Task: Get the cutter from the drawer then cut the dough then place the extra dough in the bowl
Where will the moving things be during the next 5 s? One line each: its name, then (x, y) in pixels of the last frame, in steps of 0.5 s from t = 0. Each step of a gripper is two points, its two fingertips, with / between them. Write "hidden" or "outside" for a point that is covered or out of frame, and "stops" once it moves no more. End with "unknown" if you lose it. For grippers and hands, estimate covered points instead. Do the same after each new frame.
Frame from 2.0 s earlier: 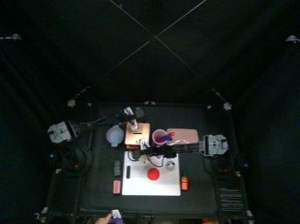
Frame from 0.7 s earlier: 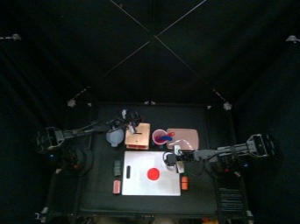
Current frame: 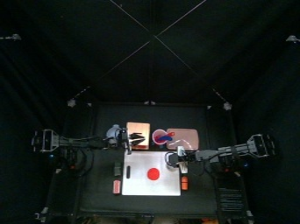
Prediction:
round metal cutter: (170, 166) (170, 166) (170, 165) hidden hidden hidden hidden (153, 173) stops
right gripper: (173, 170)/(172, 160) (171, 168)/(170, 162) (168, 169)/(167, 163) (161, 173)/(160, 166) (158, 173)/(156, 167) (154, 174)/(153, 167) (154, 175)/(153, 169) stops

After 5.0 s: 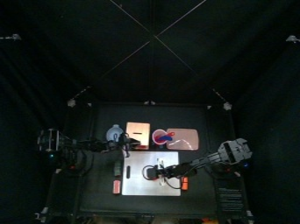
left gripper: (141, 143)/(141, 142) (141, 143)/(141, 142) (145, 155)/(144, 152) (149, 171)/(149, 163) (150, 179)/(151, 170) (151, 177)/(152, 168) (151, 177)/(152, 168) (151, 176)/(151, 169) stops
right gripper: (153, 177)/(152, 169) (153, 176)/(151, 168) (157, 170)/(155, 164) (159, 170)/(158, 165) (159, 174)/(158, 169) (158, 174)/(156, 168) (157, 174)/(156, 169) (156, 174)/(155, 169) stops

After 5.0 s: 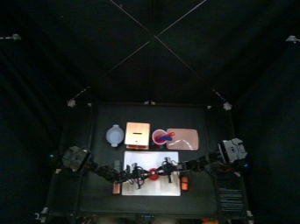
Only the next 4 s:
right gripper: (155, 174)/(154, 171) (154, 174)/(154, 172) (154, 174)/(154, 172) (150, 175)/(149, 173) (149, 176)/(148, 173) (150, 177)/(149, 174) stops

